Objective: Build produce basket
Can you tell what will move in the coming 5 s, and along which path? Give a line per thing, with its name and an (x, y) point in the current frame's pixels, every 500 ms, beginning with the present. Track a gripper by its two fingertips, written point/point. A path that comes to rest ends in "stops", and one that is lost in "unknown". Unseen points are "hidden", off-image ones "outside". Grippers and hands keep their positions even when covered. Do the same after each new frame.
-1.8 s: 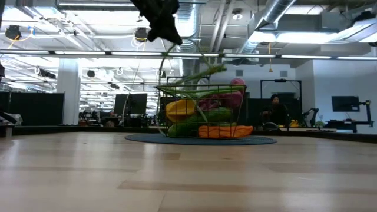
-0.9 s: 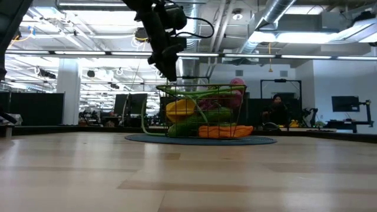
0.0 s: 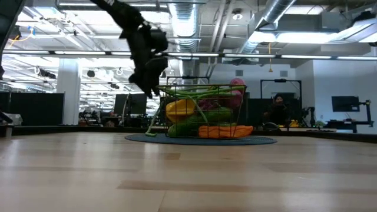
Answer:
long green bean: (170, 103) (170, 103) (170, 103) (170, 103) (170, 103) (169, 104) (169, 100) (182, 86) (190, 72) (200, 50) (206, 66)
green asparagus bunch: (204, 92) (204, 92) (204, 92) (204, 92) (204, 92) (204, 92) (204, 92) (205, 92) (207, 91) (219, 84) (217, 90)
robot's left gripper: (152, 97)/(157, 95) (151, 111)/(157, 106) (152, 117)/(159, 113) (152, 118)/(159, 115) (155, 117)/(162, 113) (157, 117)/(158, 117) (156, 107)/(156, 107) (166, 74)/(166, 74) (173, 42)/(173, 42) (179, 11)/(179, 11) (189, 35)/(189, 35)

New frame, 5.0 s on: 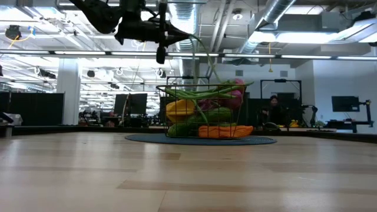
long green bean: (206, 66) (200, 88) (198, 94) (198, 97) stops
robot's left gripper: (189, 35)/(189, 35) (182, 58)/(182, 58) (176, 78)/(176, 78) (180, 75)/(183, 65) (168, 78)/(175, 70) (168, 60)/(175, 51) (152, 75)/(159, 71) (116, 52)/(122, 46) (65, 38)/(76, 30) outside outside
robot's right gripper: outside outside outside outside outside outside outside outside outside (243, 9)/(251, 15) (242, 11)/(249, 16)

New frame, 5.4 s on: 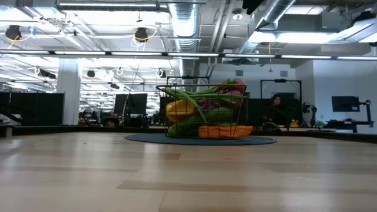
light green chayote: hidden (2, 125) (42, 90) (113, 37) (159, 38) (188, 60) (203, 78) (200, 85) stops
robot's left gripper: outside outside outside (105, 58)/(116, 51) (157, 53)/(163, 47) (191, 77)/(195, 73) (194, 94)/(198, 93) (189, 98)/(198, 95) (183, 70)/(195, 63) (138, 36)/(146, 40) (98, 69)/(103, 69)
robot's right gripper: (243, 10)/(248, 16) (241, 7)/(244, 14) (239, 6)/(243, 13) (239, 6)/(243, 13) (239, 7)/(243, 12) (239, 8)/(242, 11) (240, 8)/(243, 11) (242, 6)/(244, 9) (246, 6)/(248, 9) (247, 32)/(250, 33) (235, 47)/(237, 48)

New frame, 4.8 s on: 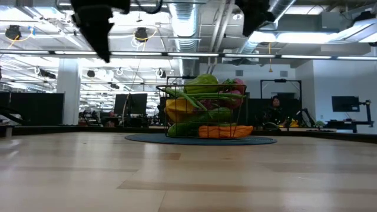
long green bean: (197, 99) (197, 99) (197, 99) (189, 99) (181, 98) (173, 98) (161, 99) (142, 92) (145, 86) (149, 84) (154, 82)
light green chayote: (201, 86) (201, 86) (201, 86) (194, 85) (187, 84) (180, 83) (169, 81) (156, 74) (160, 69) (165, 67) (167, 67)
wire basket: (201, 111) (201, 111) (201, 111) (198, 111) (194, 110) (191, 110) (186, 107) (177, 103) (179, 101) (180, 100) (183, 98)
round blue placemat: (201, 139) (201, 139) (201, 139) (196, 139) (190, 139) (185, 138) (176, 139) (155, 144) (151, 150) (152, 152) (158, 152)
yellow starfruit: (180, 110) (180, 110) (180, 110) (172, 110) (164, 110) (156, 110) (150, 109) (133, 107) (131, 104) (132, 102) (135, 102)
orange carrot bunch: (225, 131) (225, 131) (225, 131) (214, 131) (202, 131) (191, 131) (177, 130) (164, 132) (169, 133) (174, 134) (180, 130)
dark green cucumber: (200, 122) (200, 122) (200, 122) (191, 121) (183, 120) (175, 120) (168, 118) (153, 117) (154, 117) (157, 117) (161, 115)
purple onion bunch: (233, 95) (233, 95) (233, 95) (227, 95) (221, 94) (215, 93) (204, 87) (201, 85) (210, 84) (215, 82) (218, 80)
green asparagus bunch: (217, 90) (217, 90) (217, 90) (210, 88) (203, 87) (196, 85) (182, 81) (174, 74) (183, 70) (188, 68) (190, 67)
dark purple leafy vegetable: (207, 105) (207, 105) (207, 105) (198, 105) (189, 104) (180, 103) (169, 101) (155, 98) (159, 95) (163, 94) (167, 93)
robot's left gripper: (105, 58)/(110, 62) (95, 71)/(108, 68) (95, 70)/(118, 64) (93, 71)/(118, 63) (94, 70)/(118, 63) (96, 70)/(118, 63) (99, 70)/(120, 63) (99, 69)/(119, 63) (100, 69)/(119, 63) (100, 69)/(118, 63) (109, 66)/(109, 56)
robot's right gripper: (242, 36)/(245, 38) (229, 75)/(231, 76) (227, 98)/(229, 97) (227, 110)/(230, 109) (243, 107)/(244, 107) (238, 101)/(239, 101) (233, 84)/(233, 84) (231, 84)/(231, 84) (247, 96)/(247, 96) (236, 86)/(241, 88) (237, 29)/(241, 35)

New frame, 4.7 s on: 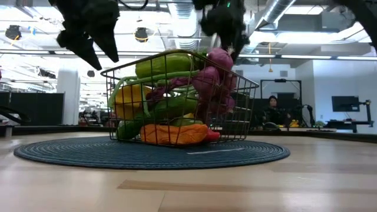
long green bean: (149, 84) (157, 81) (169, 81) (187, 84) (187, 84) (187, 84) (187, 84) (186, 84) (185, 83) (185, 81) (188, 75)
light green chayote: (165, 67) (169, 66) (175, 66) (186, 68) (186, 68) (187, 68) (187, 68) (186, 68) (184, 67) (184, 65) (192, 64)
wire basket: (180, 100) (185, 96) (192, 95) (200, 100) (200, 100) (200, 100) (200, 100) (198, 100) (194, 99) (189, 96) (180, 88)
round blue placemat: (152, 152) (162, 152) (173, 153) (180, 153) (180, 153) (180, 153) (180, 153) (180, 153) (180, 153) (178, 153) (173, 154)
yellow starfruit: (132, 102) (138, 102) (146, 102) (157, 102) (157, 102) (157, 102) (157, 102) (155, 102) (152, 102) (149, 97) (145, 81)
orange carrot bunch: (174, 134) (184, 128) (197, 126) (213, 134) (213, 134) (213, 134) (213, 134) (213, 134) (212, 134) (211, 132) (207, 125)
dark green cucumber: (157, 117) (164, 114) (174, 113) (186, 117) (186, 117) (186, 117) (186, 117) (184, 117) (182, 117) (179, 114) (170, 105)
purple onion bunch: (215, 82) (220, 79) (228, 77) (243, 82) (243, 82) (243, 82) (243, 82) (241, 82) (239, 81) (235, 81) (225, 81)
green asparagus bunch: (188, 68) (191, 66) (199, 66) (216, 71) (216, 71) (216, 71) (216, 71) (216, 71) (215, 70) (213, 70) (208, 70)
dark purple leafy vegetable: (163, 94) (170, 92) (179, 91) (190, 97) (190, 97) (190, 97) (190, 97) (188, 97) (186, 97) (183, 95) (181, 89)
robot's left gripper: (100, 70)/(116, 63) (111, 69)/(100, 61) (126, 79)/(107, 83) (142, 55)/(122, 55) (145, 88)/(118, 98) (146, 85)/(125, 95) (146, 85)/(127, 94) (146, 87)/(128, 94) (141, 92)/(126, 94) (133, 87)/(132, 87) (140, 57)/(140, 57)
robot's right gripper: (229, 65)/(234, 69) (245, 12)/(249, 18) outside/(253, 6) (246, 5)/(249, 12) (245, 6)/(249, 12) (245, 5)/(249, 12) (245, 5)/(249, 12) (242, 4)/(245, 11) stops

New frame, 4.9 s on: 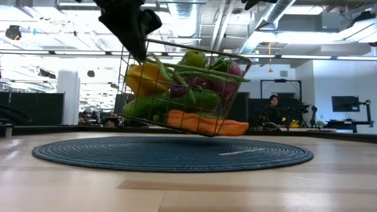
long green bean: (190, 75) (182, 76) (178, 77) (180, 79) (180, 79) (180, 79) (180, 79) (166, 79) (160, 80) (162, 82) (168, 82)
wire basket: (181, 87) (175, 91) (172, 94) (172, 96) (171, 97) (171, 97) (171, 97) (160, 96) (152, 96) (158, 98) (174, 99)
round blue placemat: (173, 154) (173, 155) (173, 156) (174, 155) (174, 155) (174, 155) (174, 155) (170, 155) (169, 155) (169, 151) (185, 147)
yellow starfruit: (147, 79) (138, 86) (132, 92) (133, 95) (133, 96) (133, 96) (133, 96) (123, 97) (118, 98) (122, 98) (153, 101)
orange carrot bunch: (207, 124) (208, 130) (210, 135) (213, 135) (214, 135) (214, 135) (214, 135) (198, 134) (190, 134) (197, 134) (218, 133)
dark green cucumber: (171, 104) (167, 110) (166, 115) (168, 117) (168, 118) (168, 118) (168, 118) (158, 117) (152, 118) (155, 119) (179, 122)
purple onion bunch: (226, 81) (224, 79) (224, 77) (223, 78) (223, 78) (223, 78) (223, 78) (215, 76) (208, 77) (201, 82) (199, 89)
green asparagus bunch: (209, 71) (206, 69) (204, 68) (205, 69) (204, 69) (204, 69) (204, 69) (193, 68) (187, 69) (181, 74) (182, 78)
dark purple leafy vegetable: (181, 88) (177, 92) (175, 94) (176, 96) (176, 96) (176, 96) (176, 96) (163, 97) (155, 98) (152, 105) (151, 114)
robot's left gripper: (143, 57)/(143, 57) (117, 46)/(117, 46) (113, 66)/(113, 66) (123, 68)/(114, 66) (129, 44)/(116, 38) (93, 50)/(90, 49) (95, 47)/(92, 48) (90, 49)/(86, 51) (88, 49)/(85, 51) (86, 50)/(82, 52) (81, 52)/(77, 52)
robot's right gripper: (241, 3)/(244, 10) (240, 3)/(244, 10) outside/(244, 6) outside/(244, 5) outside/(244, 5) outside (285, 53)/(285, 53) (287, 121)/(287, 121) (300, 159)/(300, 159) (278, 150)/(278, 150) (265, 144)/(265, 144)

